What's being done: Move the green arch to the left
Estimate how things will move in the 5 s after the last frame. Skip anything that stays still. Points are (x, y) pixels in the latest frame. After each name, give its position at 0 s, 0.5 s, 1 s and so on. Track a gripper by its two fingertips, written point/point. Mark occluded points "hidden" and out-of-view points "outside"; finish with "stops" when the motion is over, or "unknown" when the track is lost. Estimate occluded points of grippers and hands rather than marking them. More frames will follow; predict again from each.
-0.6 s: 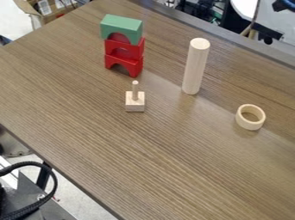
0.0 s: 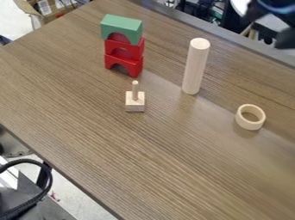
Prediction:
green arch block: (122, 29) (122, 29) (122, 29) (122, 29) (122, 29) (122, 29) (122, 29) (120, 28) (113, 21) (74, 15) (59, 41)
black robot gripper: (243, 21)/(276, 47) outside outside outside outside (121, 22)/(142, 12) (118, 27)/(138, 17) (114, 36)/(124, 25) (106, 29)/(117, 18) (68, 25)/(79, 14) (53, 51)/(65, 39)

